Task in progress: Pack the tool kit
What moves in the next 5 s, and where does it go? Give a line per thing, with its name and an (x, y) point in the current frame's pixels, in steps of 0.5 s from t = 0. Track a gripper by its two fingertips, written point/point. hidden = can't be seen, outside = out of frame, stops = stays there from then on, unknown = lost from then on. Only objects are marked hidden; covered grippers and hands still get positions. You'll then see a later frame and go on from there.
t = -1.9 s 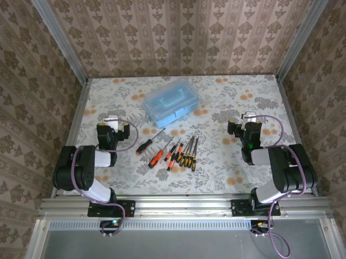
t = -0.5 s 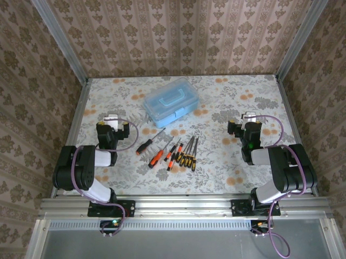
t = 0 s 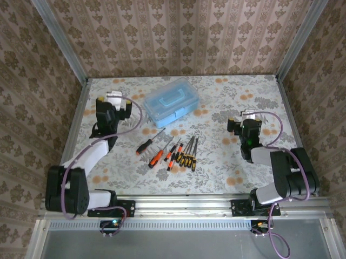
blue plastic toolbox with clear lid: (171, 103) (171, 103) (171, 103) (174, 103) (176, 103) (191, 108) (197, 110) (198, 109) (196, 108) (195, 107) (196, 111)
robot's left gripper: (105, 100)/(125, 102) (84, 83)/(103, 74) (120, 93)/(136, 86) (143, 100)/(160, 97) (147, 103)/(164, 104) (165, 106)/(181, 110) (169, 108)/(185, 112) (172, 114)/(187, 117) (174, 101)/(191, 107) (172, 97)/(188, 104) (177, 105)/(193, 112)
robot's right gripper: (233, 118)/(252, 119) (252, 99)/(269, 109) (234, 114)/(248, 123) (222, 114)/(236, 122) (223, 114)/(236, 121) (224, 114)/(238, 121) (221, 110)/(229, 116) (215, 94)/(223, 101) (217, 93)/(226, 100) (215, 102)/(224, 110) (209, 96)/(218, 105)

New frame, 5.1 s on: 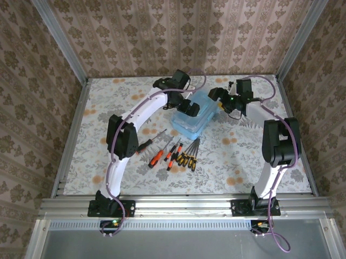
robot's left gripper: (179, 106)/(194, 113) (181, 96)/(197, 103) (182, 103)/(197, 109) (181, 103)/(193, 106) stops
robot's right gripper: (208, 95)/(217, 104) (212, 99)/(220, 107) (214, 114)/(220, 123) (211, 110)/(214, 121) (208, 108)/(210, 118) (208, 107)/(209, 117) (208, 106)/(208, 117) (210, 107)/(210, 118) (216, 103)/(215, 113) (211, 105)/(211, 116) (209, 104)/(208, 114)

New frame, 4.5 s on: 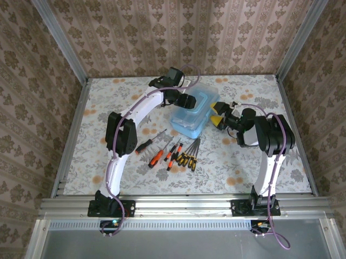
robot's left gripper: (181, 103)/(192, 106) (180, 102)/(191, 105) (179, 102)/(191, 105) (179, 102)/(191, 105) (179, 102)/(190, 105) (179, 102)/(190, 105) (179, 102)/(191, 105) (180, 102)/(192, 105) (182, 103)/(194, 106) (183, 103)/(196, 105) (188, 105)/(200, 105)
robot's right gripper: (211, 105)/(211, 116) (209, 104)/(209, 114) (207, 104)/(207, 115) (206, 107)/(207, 118) (206, 106)/(206, 117) (206, 104)/(206, 116) (211, 100)/(210, 112) (223, 106)/(222, 119) (224, 109)/(228, 120) (215, 109)/(222, 119) (211, 104)/(218, 114)

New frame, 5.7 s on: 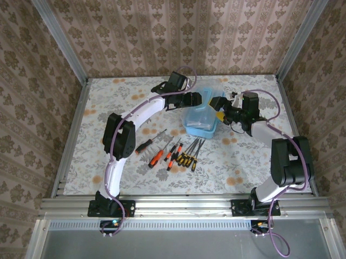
robot's left gripper: (188, 104)/(200, 103) (189, 105)/(200, 102) (190, 105)/(201, 102) (182, 104)/(198, 103) (185, 117)/(200, 132) (179, 107)/(194, 121) (148, 95)/(167, 102) (143, 99)/(161, 104) (145, 101)/(164, 106) (186, 110)/(202, 125) (186, 106)/(203, 119)
robot's right gripper: (208, 103)/(215, 113) (209, 105)/(217, 115) (208, 101)/(216, 111) (208, 99)/(215, 109) (206, 94)/(213, 104) (204, 94)/(210, 103) (201, 95)/(208, 104) (199, 98)/(205, 104) (196, 97)/(203, 102) stops

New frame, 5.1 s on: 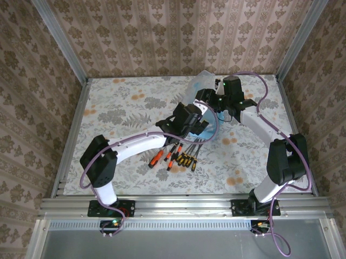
robot's left gripper: (185, 107)/(202, 120) (187, 109)/(199, 119) (188, 110)/(198, 118) (187, 109)/(196, 116) (186, 109)/(196, 116) (185, 109)/(195, 115) (184, 109)/(194, 115) (179, 108)/(190, 113) (175, 107)/(185, 110) (173, 107)/(183, 110) (171, 109)/(180, 111)
robot's right gripper: (195, 97)/(202, 102) (195, 97)/(202, 102) (195, 96)/(202, 102) (196, 92)/(205, 99) (223, 88)/(231, 97) (227, 115)/(235, 124) (222, 120)/(229, 128) (221, 121)/(227, 128) (219, 122)/(226, 128) (218, 123)/(223, 128) (218, 123)/(223, 127)

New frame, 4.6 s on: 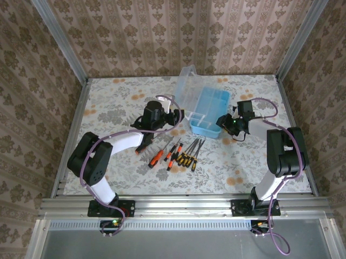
blue plastic toolbox with clear lid: (202, 104) (200, 103) (198, 103) (197, 103) (197, 103) (196, 103) stops
robot's left gripper: (173, 108)/(182, 110) (170, 109)/(179, 111) (169, 110)/(177, 112) (167, 111)/(176, 113) (166, 113)/(174, 115) (162, 111)/(171, 112) (160, 108)/(170, 109) (156, 111)/(165, 111) (147, 102)/(159, 101) (115, 92)/(132, 87) (99, 108)/(116, 100)
robot's right gripper: (218, 123)/(223, 127) (218, 124)/(222, 127) (217, 123)/(222, 127) (217, 124)/(221, 127) (217, 123)/(221, 126) (217, 122)/(221, 125) (217, 120)/(220, 123) (217, 120)/(220, 123) (217, 118)/(223, 123) (220, 108)/(230, 113) (182, 137)/(191, 138)

